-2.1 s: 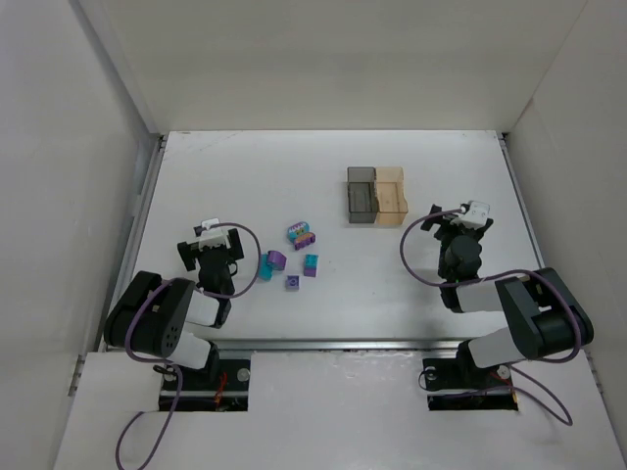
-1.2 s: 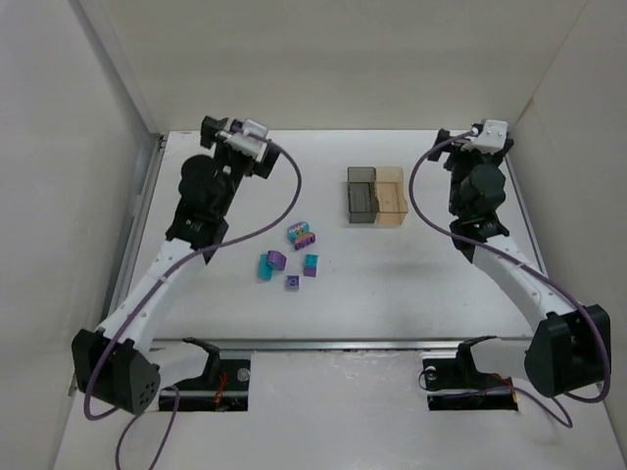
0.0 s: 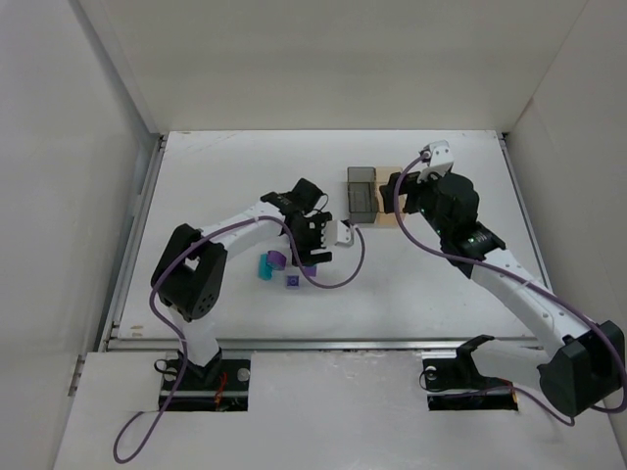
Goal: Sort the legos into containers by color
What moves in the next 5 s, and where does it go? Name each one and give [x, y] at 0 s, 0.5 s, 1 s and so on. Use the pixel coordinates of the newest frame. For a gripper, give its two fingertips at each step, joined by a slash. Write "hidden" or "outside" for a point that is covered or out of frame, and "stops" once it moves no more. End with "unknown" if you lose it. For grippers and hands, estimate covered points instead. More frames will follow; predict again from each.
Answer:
small teal square brick: hidden hidden hidden [327, 187] [337, 191] [337, 191] [334, 193] [330, 192] [327, 192] [341, 190] [377, 182]
purple brick with orange side: [310, 269] [313, 262] [321, 238] [336, 185] [346, 189] [346, 186] [345, 179] [358, 168] [370, 177] [368, 204] [363, 206]
robot's left gripper: [313, 241]/[312, 265] [315, 253]/[315, 263] [314, 219]/[316, 228] [331, 180]/[334, 194] [340, 185]/[342, 199] [340, 182]/[343, 196] [337, 186]/[340, 200] [326, 181]/[332, 192] [323, 186]/[329, 196] [329, 184]/[335, 194] [377, 162]/[382, 170]
robot's right gripper: [381, 186]/[414, 178] [380, 187]/[413, 179] [379, 189]/[408, 179] [356, 199]/[360, 181] [351, 206]/[346, 186] [347, 196]/[344, 187] [349, 187]/[348, 188] [363, 137]/[365, 137] [371, 192]/[375, 192] [356, 189]/[378, 187] [425, 144]/[458, 149]

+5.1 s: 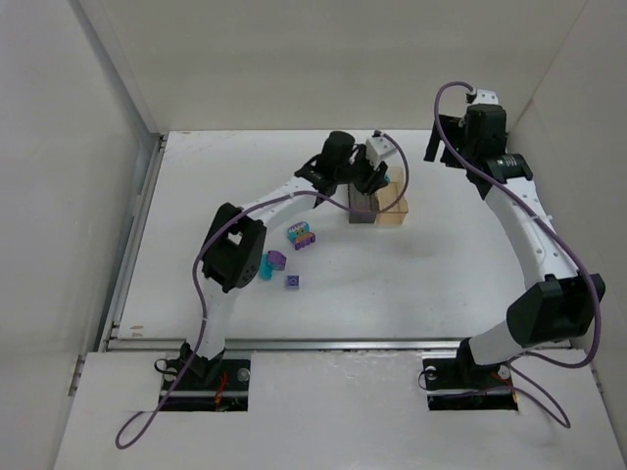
small teal square brick: [385, 180] [389, 193] [391, 199] [392, 203] hidden hidden [392, 203] [392, 203] [392, 203] [392, 203] hidden
robot's left gripper: [382, 174]/[387, 181] [386, 184]/[401, 206] [352, 163]/[362, 180] [288, 187]/[292, 215] [294, 220]/[291, 247] [254, 201]/[266, 230] [218, 205]/[252, 219] [218, 211]/[256, 222] [221, 210]/[259, 222] [247, 220]/[276, 243] [250, 222]/[279, 245]
robot's right gripper: [430, 148]/[463, 153] [439, 163]/[473, 168] [428, 164]/[461, 167] [393, 176]/[424, 172] [354, 196]/[383, 186] [305, 251]/[326, 233] [288, 294]/[299, 269] [290, 285]/[293, 278] [302, 251]/[310, 243] [354, 174]/[364, 173] [345, 185]/[374, 178]

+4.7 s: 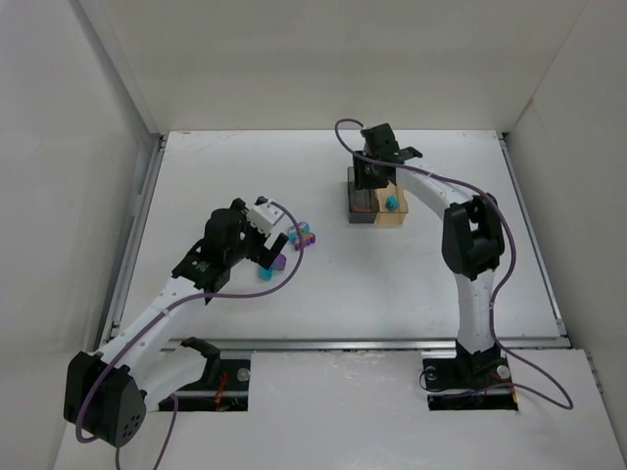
rounded purple brick: [276, 259] [276, 259] hidden [274, 258] [295, 206] [298, 197] [300, 192] [312, 192] [360, 182] [357, 196] [357, 197]
long teal brick: [265, 267] [265, 267] [265, 267] [262, 260] [283, 206] [286, 198] [289, 194] [289, 198] hidden hidden [369, 167]
robot's left gripper: [249, 221]/[278, 245] [233, 221]/[267, 233] [183, 234]/[219, 226] [181, 233]/[218, 225] [220, 207]/[257, 227] [265, 169]/[277, 208] [284, 186]/[287, 216] [285, 195]/[286, 208] [272, 216]/[276, 227] [287, 191]/[293, 202] [362, 160]/[367, 169]
robot's right gripper: [356, 187]/[368, 186] [309, 214]/[330, 193] [275, 272]/[284, 246] [273, 266]/[278, 256] [299, 200]/[306, 194] [297, 201]/[305, 197] [296, 204]/[303, 200] [295, 210]/[303, 206] [367, 181]/[378, 181] [355, 177]/[378, 177] [420, 139]/[444, 144]

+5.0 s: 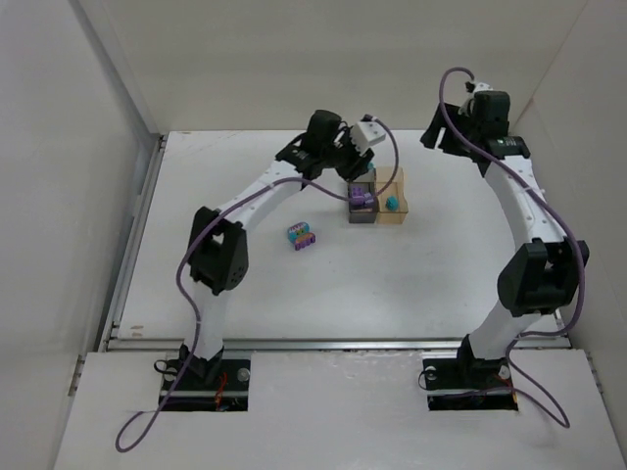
long teal brick: [369, 167] [394, 203] stops
teal oval printed brick: [298, 231] [298, 231] [298, 231] [298, 231] [298, 231] [298, 231] hidden [321, 184] [302, 220] [305, 221] hidden
purple brick with orange pattern: [305, 240] [305, 240] [305, 240] [305, 240] [305, 240] [305, 240] hidden [329, 190] [311, 228] [312, 228] hidden
robot's left gripper: [362, 160]/[368, 169] [385, 187]/[394, 201] [363, 169]/[382, 197] [205, 187]/[242, 189] [194, 204]/[233, 203] [199, 202]/[238, 203] [210, 201]/[246, 207] [260, 189]/[275, 226] [307, 200]/[299, 234] [308, 219]/[304, 230] [292, 199]/[292, 210]
robot's right gripper: [420, 139]/[444, 144] [426, 156]/[450, 162] [408, 160]/[435, 161] [314, 210]/[340, 197] [293, 237]/[318, 224] [291, 250]/[315, 236] [296, 248]/[313, 237] [325, 201]/[336, 189] [309, 237]/[314, 225] [309, 237]/[314, 226] [352, 199]/[367, 194]

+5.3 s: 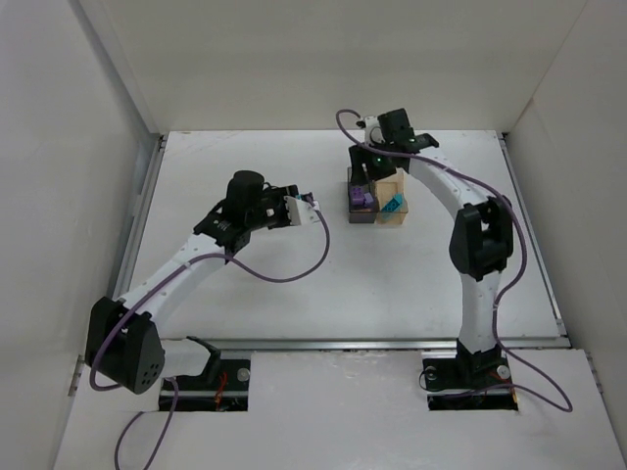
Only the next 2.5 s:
teal oval printed brick: hidden hidden [375, 178] [390, 196] [388, 192] [386, 188]
robot's left gripper: [294, 196]/[297, 207] [308, 182]/[312, 193] [379, 168]/[384, 177] [384, 177]/[398, 195] [370, 147]/[395, 172] [195, 159]/[233, 163]
robot's right gripper: [353, 183]/[371, 177] [349, 177]/[374, 166] [425, 156]/[458, 162] [426, 167]/[460, 172] [433, 166]/[467, 172] [495, 165]/[530, 186]

